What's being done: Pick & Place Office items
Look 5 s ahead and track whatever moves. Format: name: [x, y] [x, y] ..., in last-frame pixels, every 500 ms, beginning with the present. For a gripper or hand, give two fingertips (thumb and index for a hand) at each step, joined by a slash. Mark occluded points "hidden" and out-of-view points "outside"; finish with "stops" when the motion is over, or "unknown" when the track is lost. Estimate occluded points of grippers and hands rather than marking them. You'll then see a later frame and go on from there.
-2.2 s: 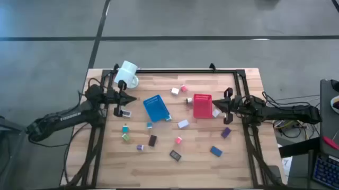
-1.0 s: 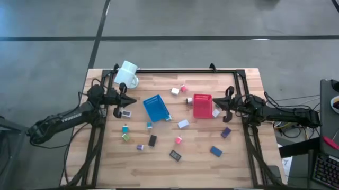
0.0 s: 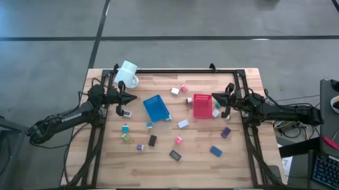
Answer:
teal rectangular eraser: [220, 103] [220, 103] [220, 103] [220, 103] [220, 103] [220, 103] [220, 103] hidden hidden hidden [209, 84]
robot's right gripper: [211, 94]/[211, 94] [218, 89]/[218, 89] [232, 91]/[232, 91] [234, 91]/[235, 90] [225, 97]/[225, 91] [222, 105]/[219, 96] [221, 108]/[218, 100] [221, 109]/[218, 103] [220, 106]/[218, 102] [205, 95]/[205, 90] [210, 85]/[210, 80]

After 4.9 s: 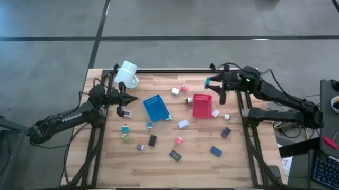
teal rectangular eraser: [207, 83] [215, 90] [219, 92] [217, 94] [216, 95] [216, 92] [203, 93] hidden hidden hidden hidden
robot's right gripper: [207, 85]/[207, 80] [215, 91]/[216, 86] [219, 94]/[220, 89] [216, 97]/[217, 92] [216, 97]/[217, 92] [215, 94]/[216, 89] [201, 96]/[203, 92] [197, 101]/[199, 96] [199, 106]/[200, 101] [197, 109]/[197, 105] [198, 108]/[199, 102]

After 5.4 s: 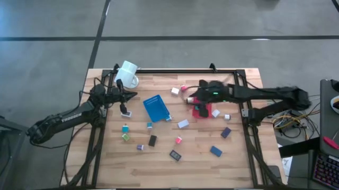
robot's left gripper: [138, 93]/[138, 94] [138, 93]/[138, 94] [138, 94]/[138, 94] [138, 95]/[138, 96] [140, 99]/[140, 99] [131, 107]/[131, 108] [121, 118]/[124, 121] [118, 123]/[125, 127] [121, 127]/[128, 131] stops
robot's right gripper: [189, 103]/[189, 97] [204, 98]/[204, 98] [212, 103]/[212, 103] [214, 101]/[214, 101] stops

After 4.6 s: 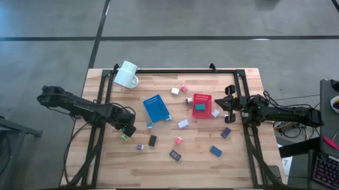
teal and white stamp: [125, 128] hidden [145, 113] [143, 112] [140, 109] [136, 106] [135, 100] [137, 99] [139, 100] stops
robot's left gripper: [122, 127]/[128, 132] [123, 128]/[127, 131] [141, 119]/[142, 124] [142, 106]/[142, 111] [138, 105]/[138, 110] [138, 105]/[139, 110] [137, 99]/[138, 104] [139, 98]/[140, 103] [141, 99]/[142, 104] stops

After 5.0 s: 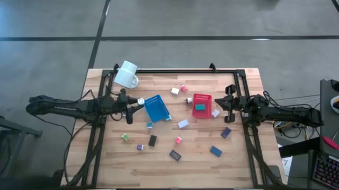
teal and white stamp: [140, 101] [140, 100] [140, 99] hidden hidden hidden hidden [157, 110] stops
hand on the right: outside outside [71, 64]/[79, 65] [89, 40]/[94, 43] outside outside outside outside outside outside outside
robot's left gripper: [142, 101]/[143, 105] [142, 101]/[144, 106] [142, 95]/[145, 100] [155, 103]/[156, 108] [157, 108]/[158, 112] [157, 107]/[158, 113] [154, 103]/[155, 109] [145, 86]/[145, 86] [141, 94]/[141, 94] [141, 87]/[141, 87] [139, 91]/[139, 91]
robot's right gripper: [215, 100]/[215, 100] [215, 100]/[215, 100] [215, 100]/[215, 100] [215, 100]/[215, 100] [215, 100]/[215, 100] [215, 100]/[215, 100] [215, 100]/[215, 100] [215, 95]/[215, 95] [215, 95]/[215, 94] [213, 94]/[213, 94] [206, 93]/[206, 93]

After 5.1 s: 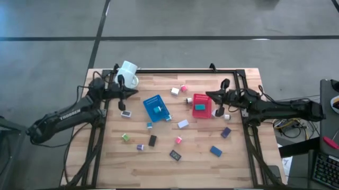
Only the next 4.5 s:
robot's right gripper: [206, 92]/[206, 92] [199, 92]/[199, 92] [196, 90]/[196, 90] [196, 91]/[196, 91] [194, 93]/[194, 93] [186, 107]/[185, 102] [183, 119]/[180, 112] [186, 127]/[182, 120] [185, 127]/[181, 121] [182, 123]/[180, 120]

